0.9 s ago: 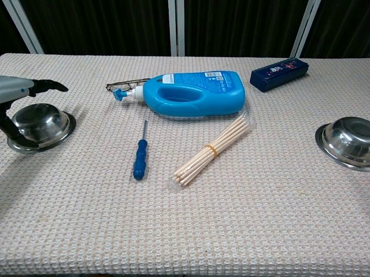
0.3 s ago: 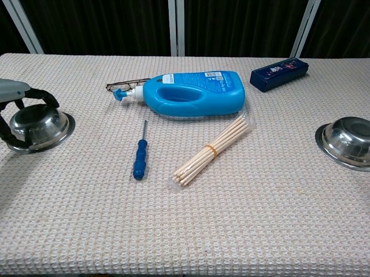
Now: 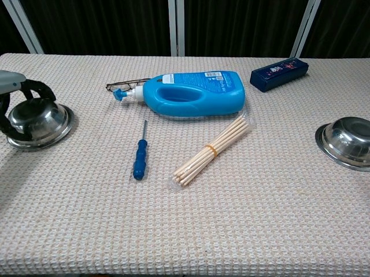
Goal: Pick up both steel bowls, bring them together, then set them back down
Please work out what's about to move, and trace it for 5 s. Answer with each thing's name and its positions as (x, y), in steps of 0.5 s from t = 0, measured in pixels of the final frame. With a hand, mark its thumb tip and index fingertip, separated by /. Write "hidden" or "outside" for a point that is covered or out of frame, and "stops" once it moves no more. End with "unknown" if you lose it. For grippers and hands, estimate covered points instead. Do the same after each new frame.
steel bowl: (40, 123) (2, 28) (1, 30) (4, 36) (7, 40) (9, 39) (45, 10) (155, 1) hidden hidden hidden
steel bowl: (350, 143) (350, 143) (350, 143) (350, 143) (351, 144) (358, 140) (343, 38) (224, 1) hidden hidden hidden
left robot hand: (31, 138)/(55, 99) outside outside outside outside outside (43, 18)/(35, 0) outside outside outside outside
right robot hand: outside outside (369, 156)/(335, 110) (367, 156)/(332, 112) (353, 158)/(329, 113) (356, 152)/(343, 116) (339, 44)/(354, 14) outside outside outside outside

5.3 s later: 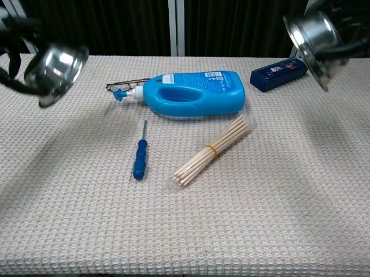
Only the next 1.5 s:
steel bowl: (58, 74) (53, 128) (56, 122) (56, 122)
steel bowl: (317, 49) (344, 125) (335, 143) (335, 143)
left robot hand: (47, 92)/(62, 46) (30, 136)/(60, 88) (22, 121)/(51, 58) outside
right robot hand: (316, 55)/(306, 16) (359, 140)/(348, 98) (369, 164)/(364, 115) outside

